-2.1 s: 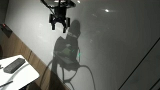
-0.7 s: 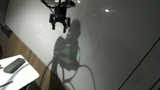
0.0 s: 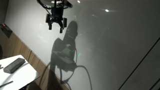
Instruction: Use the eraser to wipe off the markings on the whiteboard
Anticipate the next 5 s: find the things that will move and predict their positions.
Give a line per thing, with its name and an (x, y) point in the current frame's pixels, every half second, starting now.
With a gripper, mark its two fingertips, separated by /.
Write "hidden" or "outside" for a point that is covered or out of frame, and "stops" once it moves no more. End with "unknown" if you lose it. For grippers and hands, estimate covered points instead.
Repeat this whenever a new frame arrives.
gripper: (59, 33)/(49, 30) (38, 36)/(27, 32) (34, 35)/(23, 32) (25, 46)/(13, 43) (20, 60)/(7, 57) (22, 68)/(9, 67) (24, 65)/(11, 63) (22, 65)/(10, 64) (22, 61)/(10, 59) (23, 62)/(10, 60) (18, 64)/(5, 62)

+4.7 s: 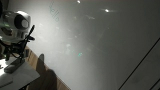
dark grey whiteboard eraser: (14, 65) (14, 65) (14, 65) (14, 65) (15, 65) (15, 63) (18, 53) (35, 34) (51, 21) (53, 18) (56, 12)
gripper: (20, 63)/(7, 61) (18, 64)/(4, 62) (17, 65)/(3, 63) (17, 66)/(3, 64) (19, 66)/(5, 64) (18, 67)/(10, 65) (20, 53)/(13, 51) (42, 30)/(36, 29) (53, 23)/(48, 22) (54, 21)/(50, 19) (57, 15)/(53, 14)

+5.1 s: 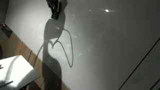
dark grey whiteboard eraser: (56, 11) (57, 16) (56, 23) (55, 23) (52, 13) (51, 3) (51, 3) (51, 8) (51, 12) (54, 15) (55, 12)
gripper: (58, 14)/(53, 13) (58, 20)/(54, 18) (57, 31)/(53, 30) (55, 29)/(51, 28) (52, 15)/(48, 15) (52, 1)/(48, 1) (52, 2)/(48, 1) (49, 12)/(45, 11) (52, 16)/(48, 16) (56, 19)/(52, 18) (56, 17)/(52, 17)

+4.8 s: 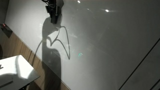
dark grey whiteboard eraser: (55, 15) (54, 8) (53, 5) (52, 2) (49, 3) (40, 3) (36, 11) (33, 26) (30, 43) (22, 55) (16, 62)
gripper: (56, 19)/(52, 18) (56, 11)/(52, 11) (55, 6)/(50, 6) (54, 5)/(50, 5) (51, 6)/(47, 6) (40, 8)/(36, 8) (37, 15)/(33, 15) (36, 30)/(31, 31) (34, 49)/(30, 49) (18, 59)/(13, 57) (18, 65)/(14, 63)

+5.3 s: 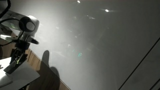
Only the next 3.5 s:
dark grey whiteboard eraser: (16, 65) (13, 66) (13, 68) stops
gripper: (15, 67)/(11, 65) (13, 67)/(9, 64) (17, 66)/(10, 61) (25, 58)/(18, 53) (32, 37)/(24, 33) (38, 28)/(29, 24) stops

